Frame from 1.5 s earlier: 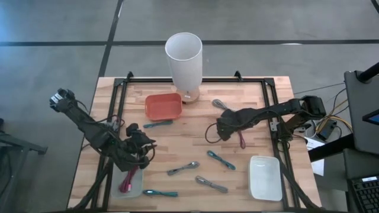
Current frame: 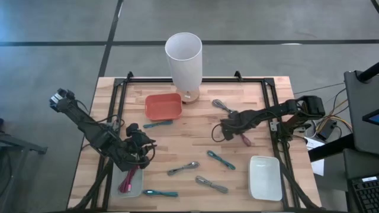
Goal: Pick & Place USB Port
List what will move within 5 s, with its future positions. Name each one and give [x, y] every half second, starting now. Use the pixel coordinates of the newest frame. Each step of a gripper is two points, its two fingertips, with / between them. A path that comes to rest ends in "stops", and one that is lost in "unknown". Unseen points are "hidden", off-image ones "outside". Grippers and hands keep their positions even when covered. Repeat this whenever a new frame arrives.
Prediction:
magenta coiled cable: [240, 134] [219, 131] [199, 128] [182, 125] [181, 125] [181, 125] [181, 125] stops
robot's left gripper: [156, 141]/[157, 145] [156, 138]/[157, 142] [156, 132]/[158, 135] [165, 126]/[168, 133] [176, 123]/[180, 132] [183, 122]/[187, 130] [184, 123]/[186, 127] stops
robot's right gripper: [237, 129]/[237, 129] [211, 123]/[211, 123] [186, 118]/[186, 118] [179, 123]/[179, 123] stops

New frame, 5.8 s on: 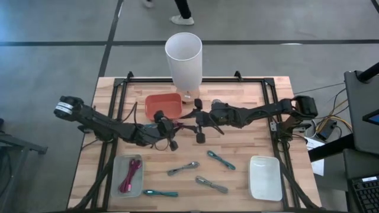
magenta coiled cable: [177, 127] [159, 135] [137, 161] [126, 175] [127, 175] [132, 173] stops
gray plastic tray: [127, 176] [127, 176] [127, 176] [127, 176] [129, 174] [132, 170] stops
robot's left gripper: [183, 124]/[183, 125] [163, 136]/[163, 137] [140, 169]/[140, 170] [130, 175]/[131, 175] [128, 176]/[130, 178] [128, 178]/[130, 180] [139, 168]/[140, 170] [151, 151]/[151, 154] [168, 159]/[168, 163] [178, 161]/[178, 167] [174, 155]/[175, 161]
robot's right gripper: [180, 126]/[180, 119] [184, 135]/[184, 128] [185, 135]/[184, 128] [185, 136]/[184, 129] [187, 139]/[186, 132] [187, 141]/[186, 134] [191, 147]/[189, 140] [196, 157]/[194, 150] stops

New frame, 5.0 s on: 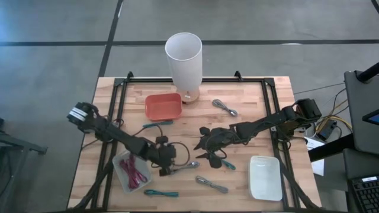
teal coiled cable: [158, 124] [158, 124] [158, 124] [158, 124] [158, 124] [157, 124] [157, 124] [158, 124] [163, 126] [164, 120] [163, 109]
robot's left gripper: [174, 155]/[175, 161] [157, 132]/[159, 138] [152, 125]/[154, 131] [150, 126]/[151, 129] [153, 128]/[153, 128] [146, 124]/[147, 127] [144, 121]/[145, 128] [145, 126]/[145, 127] [150, 128]/[150, 129] [153, 124]/[153, 125] [151, 109]/[151, 109]

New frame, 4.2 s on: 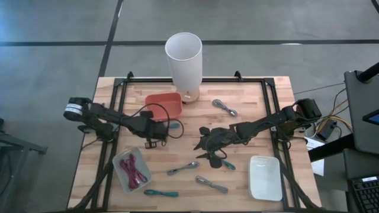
teal coiled cable: [165, 127] [164, 116] [162, 105] [165, 106] [167, 109] stops
robot's left gripper: [152, 129]/[152, 129] [151, 118]/[151, 118] [151, 106]/[151, 106] [151, 108]/[151, 108] [155, 111]/[155, 112] [155, 110]/[155, 111] [155, 106]/[156, 110] [164, 100]/[165, 106] [168, 107]/[169, 113] stops
robot's right gripper: [196, 158]/[194, 151] [196, 158]/[194, 151] [196, 158]/[194, 151] [196, 158]/[194, 151] [196, 158]/[194, 151] [196, 158]/[194, 151] [196, 158]/[194, 151] [202, 154]/[201, 148] [215, 154]/[216, 148] [216, 155]/[218, 151] [215, 155]/[216, 152]

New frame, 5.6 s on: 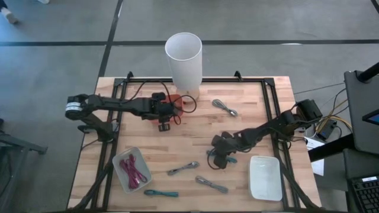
teal coiled cable: [221, 156] [203, 137] [194, 129] [185, 122] [179, 117] [179, 117] [179, 119] [179, 120] [167, 113] [157, 106] [157, 103]
robot's left gripper: [167, 109]/[168, 114] [165, 108]/[166, 113] [161, 108]/[163, 112] [176, 113]/[178, 118] [176, 113]/[176, 118] [187, 115]/[188, 120] [188, 118]/[188, 119] [187, 119]/[188, 120] [179, 116]/[179, 116] [163, 100]/[164, 100] [164, 104]/[164, 105]
robot's right gripper: [213, 153]/[213, 153] [196, 135]/[196, 135] [187, 111]/[187, 111] [180, 115]/[180, 115] [180, 114]/[180, 114] [180, 115]/[180, 115] [180, 116]/[180, 116] [181, 121]/[181, 117] [189, 126]/[190, 118] stops

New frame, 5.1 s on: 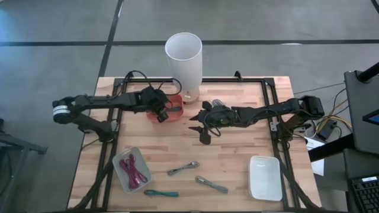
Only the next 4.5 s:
robot's left gripper: [164, 103]/[164, 104] [158, 105]/[158, 106] [158, 106]/[159, 108] [163, 101]/[165, 105] [171, 116]/[172, 119] [177, 132]/[177, 135] [177, 142]/[177, 144] [174, 163]/[173, 168] [173, 185]/[171, 190] [169, 189]/[167, 195]
robot's right gripper: [189, 128]/[190, 120] [189, 128]/[190, 120] [189, 128]/[190, 120] [190, 128]/[191, 121] [192, 133]/[192, 126] [196, 142]/[196, 134] [199, 143]/[199, 136] stops

